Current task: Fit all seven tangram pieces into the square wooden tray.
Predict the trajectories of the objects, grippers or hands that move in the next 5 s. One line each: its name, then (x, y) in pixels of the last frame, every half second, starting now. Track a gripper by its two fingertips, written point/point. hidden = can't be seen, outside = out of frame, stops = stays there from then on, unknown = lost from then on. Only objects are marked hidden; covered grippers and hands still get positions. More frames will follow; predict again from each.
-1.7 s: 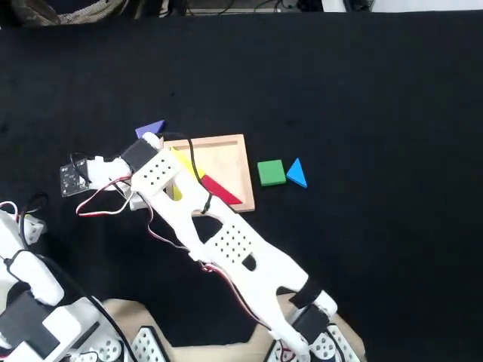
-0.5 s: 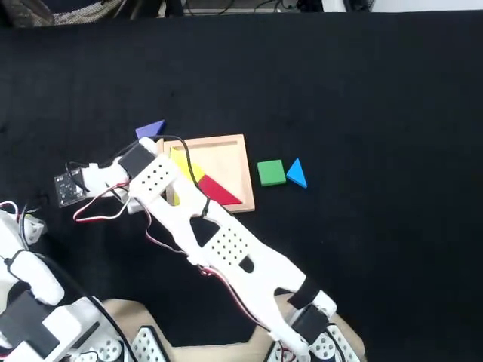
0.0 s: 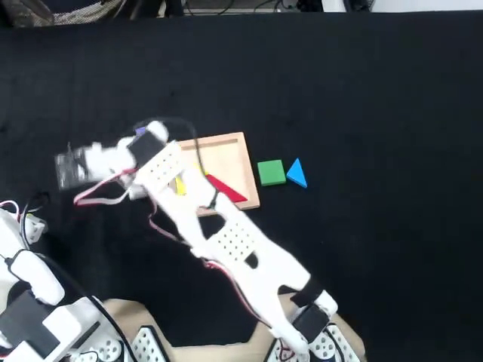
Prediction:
orange parallelogram: hidden hidden (271, 177) (296, 167) (321, 157) (325, 151) (326, 155) hidden hidden hidden hidden
right gripper: (157, 185)/(153, 167) (214, 181)/(221, 169) (264, 177)/(281, 168) (288, 167)/(306, 159) (313, 157)/(331, 151) (317, 151)/(335, 144) (318, 155)/(335, 148) (310, 156)/(328, 149) (308, 156)/(328, 150) (317, 158)/(337, 152) (318, 158)/(336, 152)

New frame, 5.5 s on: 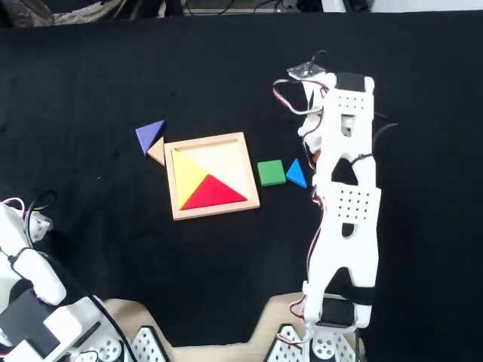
orange parallelogram: (323, 158) (291, 165) (260, 173) (234, 179) (233, 178) (232, 177) (233, 178) stops
right gripper: (315, 157)/(332, 152) (283, 164)/(301, 159) (251, 171)/(269, 167) (225, 177)/(243, 173) (223, 173)/(242, 169) (221, 170)/(241, 165) (218, 175)/(236, 168) (223, 177)/(240, 170) (228, 171)/(244, 165) (228, 164)/(243, 159) (229, 168)/(243, 163)

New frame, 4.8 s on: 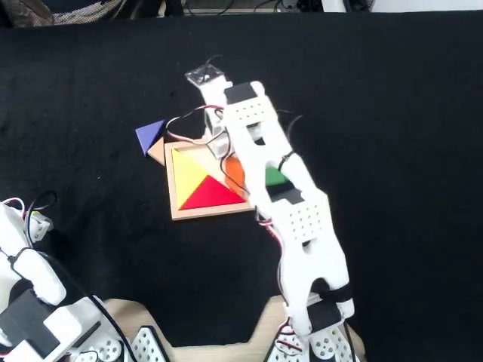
left gripper: (50, 225)/(42, 232) (50, 225)/(42, 232) (50, 225)/(42, 232) (77, 218)/(63, 225) (104, 205)/(90, 204) (129, 152)/(101, 153) (150, 130)/(118, 125) (160, 139)/(129, 130) (158, 138)/(134, 129) stops
right gripper: (228, 159)/(243, 155) (230, 170)/(244, 165) (234, 140)/(248, 135) (281, 154)/(295, 150) (294, 188)/(308, 186) (283, 194)/(298, 190) (279, 196)/(296, 192) (278, 192)/(296, 189) stops

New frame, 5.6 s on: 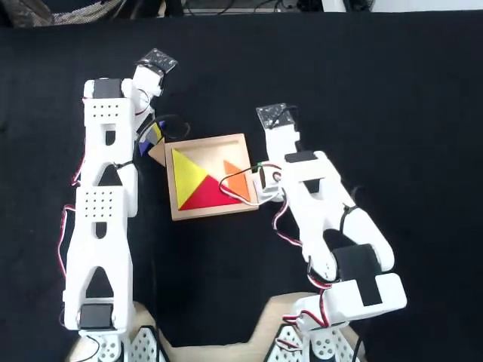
purple triangle: (149, 136) (161, 130) (177, 135) (211, 187) (224, 207) (224, 207) (224, 207) (224, 207) (224, 207) (223, 211) (221, 217)
left gripper: (158, 139)/(140, 129) (169, 135)/(153, 123) (180, 135)/(166, 120) (187, 153)/(180, 133) (166, 182)/(158, 163) (150, 196)/(138, 188) (135, 200)/(122, 204) (123, 196)/(112, 201) stops
right gripper: (274, 193)/(291, 189) (289, 187)/(307, 186) (302, 182)/(320, 182) (307, 181)/(325, 181) (302, 183)/(320, 182) (268, 195)/(287, 190) (229, 204)/(252, 196) (211, 200)/(239, 196) (203, 205)/(234, 202) (202, 208)/(232, 206) (204, 211)/(232, 209)

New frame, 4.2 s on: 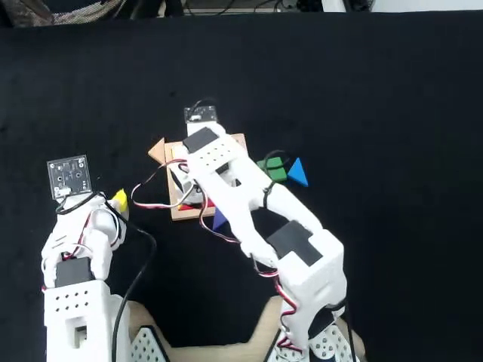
purple triangle: (224, 207) (222, 213) (221, 219) (219, 225) (221, 216) (218, 176) (225, 163) (225, 162) hidden hidden hidden
right gripper: (200, 207)/(232, 204) (203, 210)/(232, 207) (206, 213)/(232, 210) (208, 216)/(232, 213) (216, 202)/(233, 200) (212, 167)/(229, 160) (215, 155)/(232, 146) (214, 149)/(232, 139) (215, 170)/(232, 161) (219, 181)/(234, 172) (223, 172)/(237, 164)

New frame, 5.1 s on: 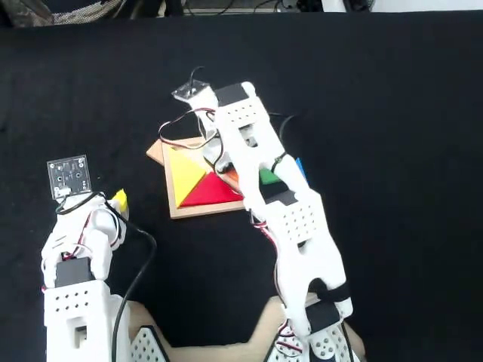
purple triangle: hidden hidden hidden hidden hidden hidden (228, 147) (223, 149) (219, 151) (217, 152) hidden
right gripper: (224, 170)/(238, 163) (229, 169)/(242, 161) (235, 176)/(248, 167) (231, 168)/(243, 160) (227, 161)/(239, 153) (227, 153)/(240, 145) (243, 142)/(256, 136) (241, 146)/(254, 140) (226, 153)/(238, 146) (212, 158)/(224, 150) (210, 170)/(223, 162)

